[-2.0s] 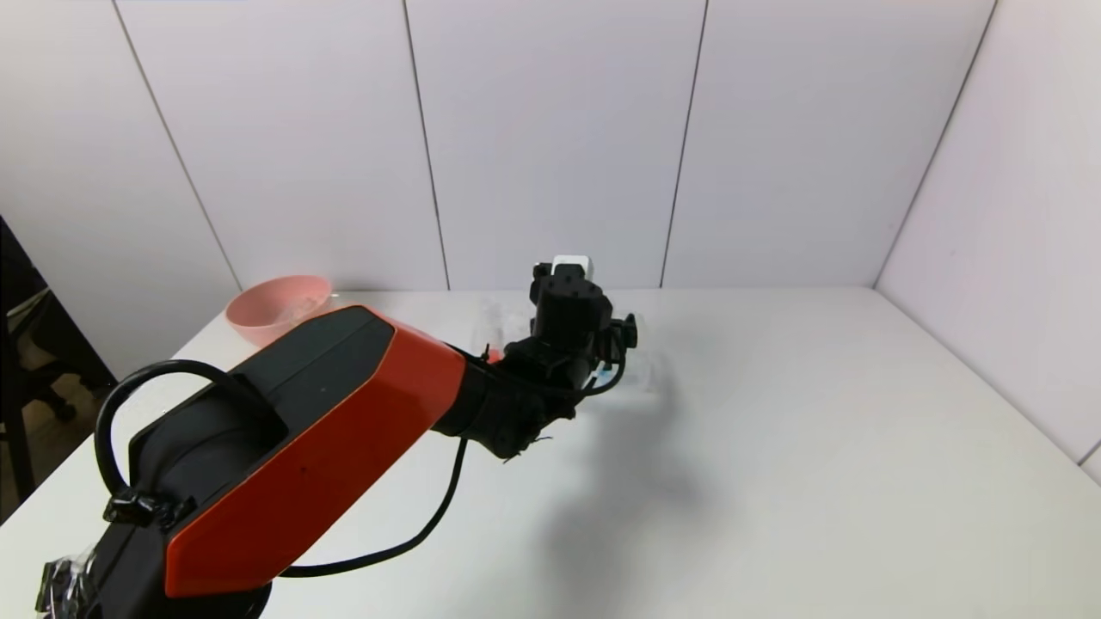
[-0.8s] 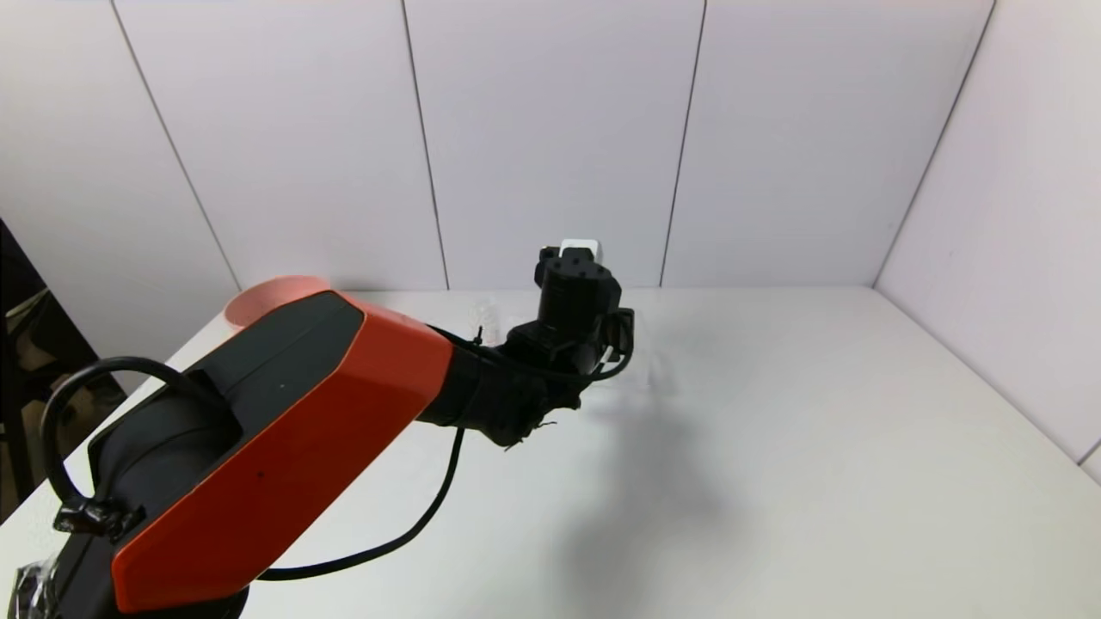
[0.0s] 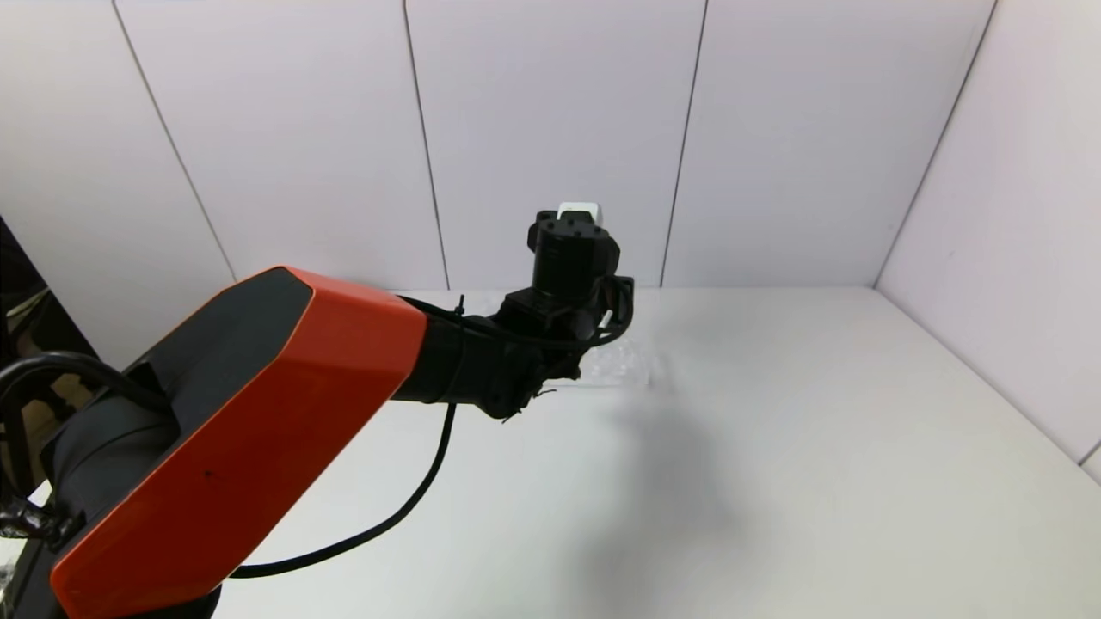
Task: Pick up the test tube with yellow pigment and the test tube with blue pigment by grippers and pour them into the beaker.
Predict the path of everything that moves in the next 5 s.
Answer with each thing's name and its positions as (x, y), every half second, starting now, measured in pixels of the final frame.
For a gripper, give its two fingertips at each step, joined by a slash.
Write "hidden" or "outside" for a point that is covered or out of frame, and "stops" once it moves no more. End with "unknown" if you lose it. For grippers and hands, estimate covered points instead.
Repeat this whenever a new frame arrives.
test tube with blue pigment: hidden hidden (499, 234) (375, 233) (251, 232) (199, 234) (195, 238) (192, 242) (194, 256) (199, 273) (223, 278)
robot's left gripper: (592, 267)/(610, 268) (585, 249)/(604, 250) (508, 210)/(528, 210) (368, 179)/(388, 176) (228, 191)/(249, 187) (161, 213)/(183, 209) (156, 214)/(176, 210) (178, 210)/(197, 210) (188, 242)/(204, 249) (203, 251)/(213, 262) (226, 256)/(231, 271)

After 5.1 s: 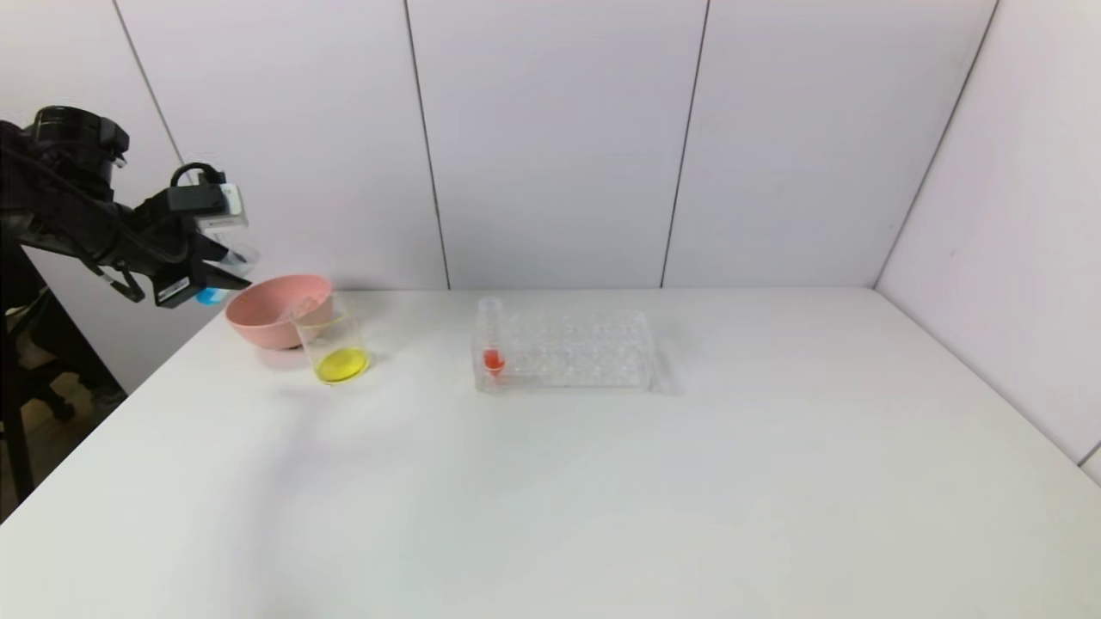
test tube with blue pigment: (227, 279) (243, 277) (249, 277) (256, 277) (261, 280) (268, 287) (268, 285) (270, 285) stops
robot's left gripper: (231, 257)/(236, 272) (250, 261)/(251, 277) (257, 264)/(258, 280) (261, 269)/(261, 285) (261, 269)/(260, 285) (267, 273)/(265, 289) (269, 269)/(265, 286) (269, 266)/(265, 283) (265, 278)/(261, 294) stops

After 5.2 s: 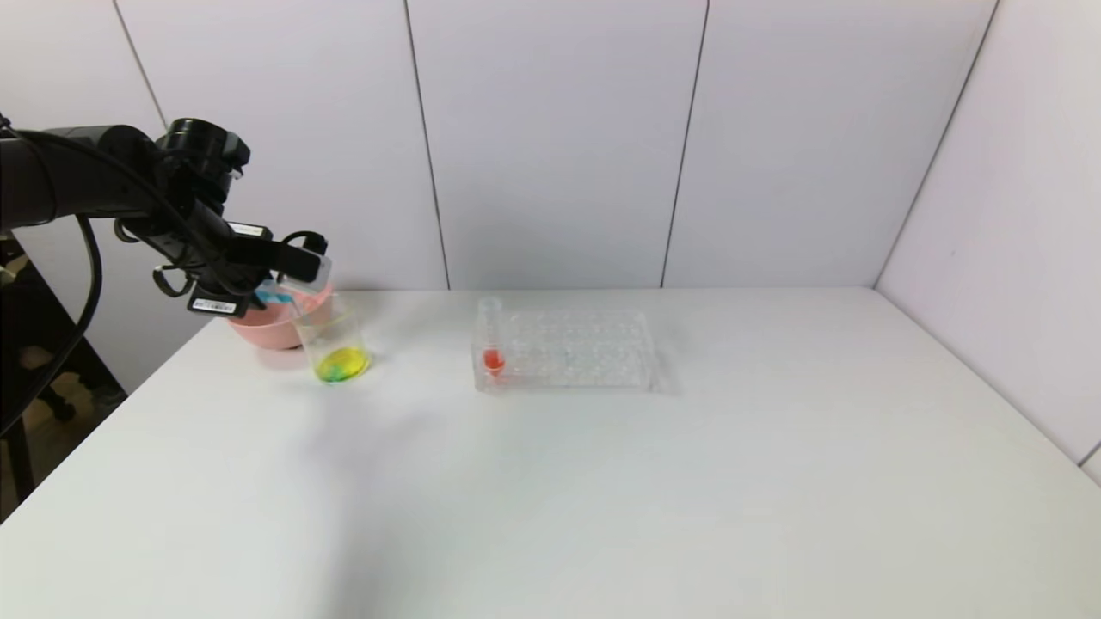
test tube with blue pigment: (275, 292) (275, 292) (275, 292) (275, 292) (275, 289) (274, 284) (273, 279) (263, 264) (221, 207) (224, 189) (249, 204)
robot's left gripper: (264, 276)/(259, 292) (265, 277)/(260, 292) (264, 275)/(259, 292) (262, 273)/(257, 289) (261, 271)/(256, 287) (259, 268)/(254, 284) (258, 265)/(253, 281) (263, 254)/(261, 270) (212, 172)/(227, 184) (214, 183)/(232, 184) (227, 174)/(244, 172)

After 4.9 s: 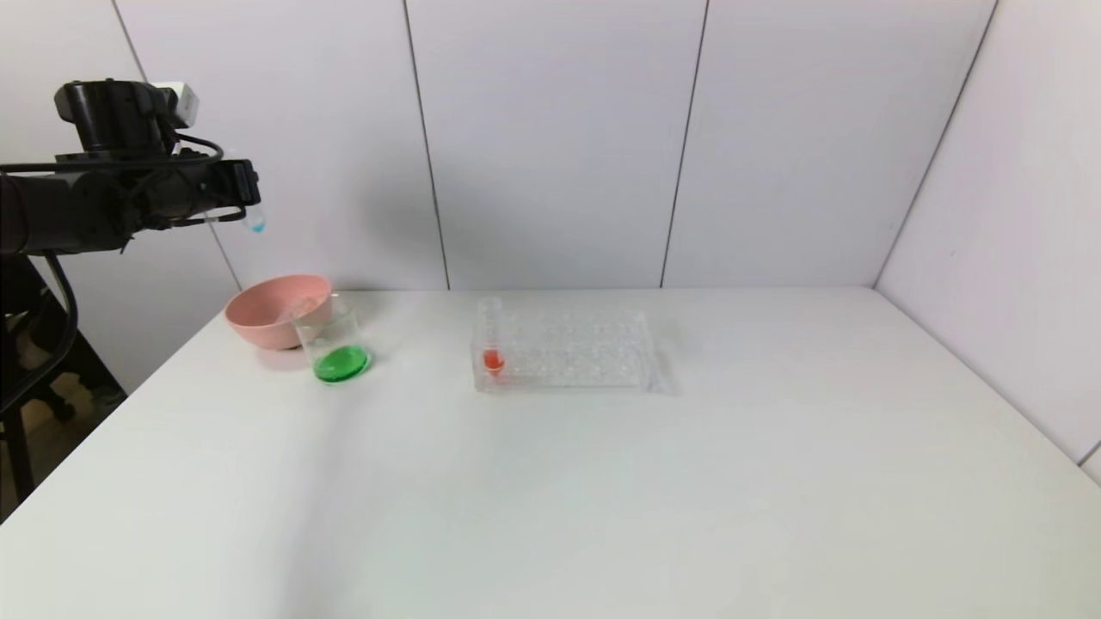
test tube with blue pigment: (248, 196) (253, 225) (271, 283) (279, 299) stops
robot's left gripper: (223, 170)/(241, 169) (235, 199)/(251, 197) (243, 218)/(265, 215) (220, 210)/(282, 204) (179, 168)/(256, 158) (95, 29)/(196, 13) outside outside/(3, 617) outside outside outside

